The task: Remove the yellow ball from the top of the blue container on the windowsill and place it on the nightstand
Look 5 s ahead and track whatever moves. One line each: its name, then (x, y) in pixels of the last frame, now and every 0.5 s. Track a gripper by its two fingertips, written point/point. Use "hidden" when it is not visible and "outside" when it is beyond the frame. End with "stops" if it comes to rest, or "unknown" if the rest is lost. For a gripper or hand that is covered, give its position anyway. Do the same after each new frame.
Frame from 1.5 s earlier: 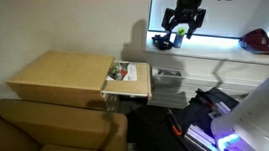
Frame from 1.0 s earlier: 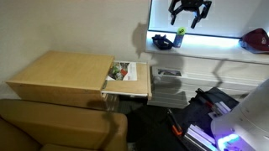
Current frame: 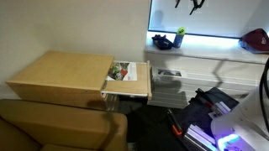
gripper: (190, 14)/(177, 8) (189, 13)/(178, 7) (185, 25)/(177, 19) (185, 23)/(180, 18) (182, 27)/(180, 22) (183, 32)/(182, 26) (185, 34)/(185, 29) (183, 34)/(182, 29) (183, 34)/(182, 29) (181, 34)/(180, 31) (183, 31)/(182, 27)

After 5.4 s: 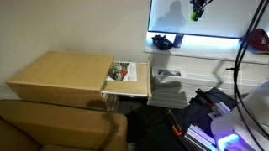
yellow tennis ball: (195, 17) (200, 21) (196, 25) (179, 37) (170, 42) (150, 48) (132, 53) (116, 57) (99, 62) (95, 66) (93, 69)
gripper: (196, 20)/(194, 16) (203, 24)/(197, 20) (203, 25)/(197, 21) (181, 40)/(173, 37) (173, 44)/(164, 41) (158, 49)/(147, 48) (127, 48)/(114, 46) (126, 61)/(113, 60) (104, 64)/(92, 62) (109, 71)/(98, 70) (99, 71)/(88, 69)

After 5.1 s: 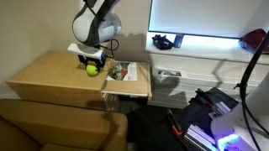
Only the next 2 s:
yellow tennis ball: (92, 70) (90, 72) (88, 73) stops
gripper: (98, 71)/(88, 69) (96, 74)/(86, 71) (94, 76)/(85, 72) (97, 79)/(84, 74) (95, 65)/(82, 60)

